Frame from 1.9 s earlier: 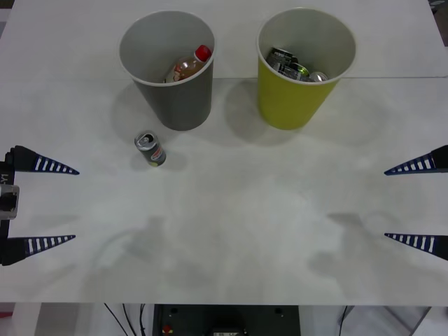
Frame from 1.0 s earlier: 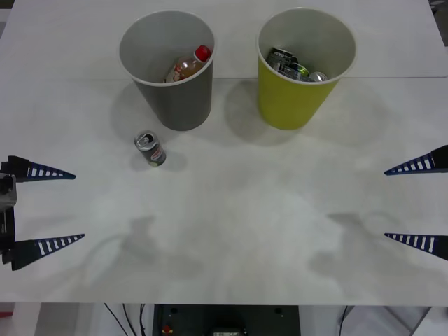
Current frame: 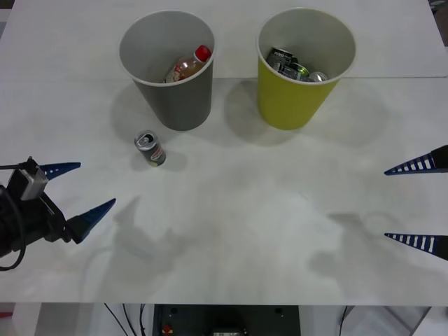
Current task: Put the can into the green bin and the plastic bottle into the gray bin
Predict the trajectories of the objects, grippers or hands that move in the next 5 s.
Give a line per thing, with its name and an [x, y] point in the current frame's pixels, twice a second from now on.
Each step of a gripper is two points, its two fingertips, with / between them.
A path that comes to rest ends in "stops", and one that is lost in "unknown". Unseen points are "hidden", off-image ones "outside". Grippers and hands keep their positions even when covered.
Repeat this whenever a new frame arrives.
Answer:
black Pepsi can: [150, 148] [150, 148] [150, 148] [150, 148] [150, 148] [150, 148] [150, 148] [150, 148] [149, 151] [148, 155] [146, 160]
robot's left gripper: [111, 201]/[79, 168] [120, 194]/[84, 166] [132, 191]/[98, 165] [140, 184]/[109, 159] [147, 177]/[117, 153] [153, 168]/[123, 145] [162, 160]/[132, 138] [170, 154]/[140, 132] [165, 150]/[148, 137] [161, 148]/[159, 146] [155, 157]/[153, 155]

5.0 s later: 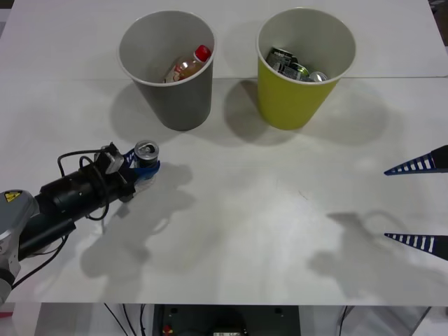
black Pepsi can: [146, 160] [130, 170] [137, 162] [146, 125] [186, 71] [229, 36] [270, 8] [298, 13] [306, 25] [318, 52] [319, 64]
robot's left gripper: [155, 157]/[153, 155] [139, 170]/[138, 168] [148, 164]/[147, 162] [156, 130]/[154, 127] [197, 76]/[196, 74] [246, 25]/[244, 23] [281, 6]/[278, 4] [308, 2]/[306, 1] [316, 25]/[304, 17] [314, 13]/outside [230, 9]/outside

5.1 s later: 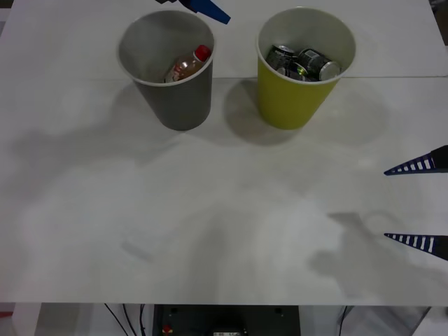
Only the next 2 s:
robot's left gripper: [218, 17]/outside [138, 83]/[125, 38] [81, 146]/[80, 91] [57, 201]/[64, 142] [57, 227]/[67, 166]

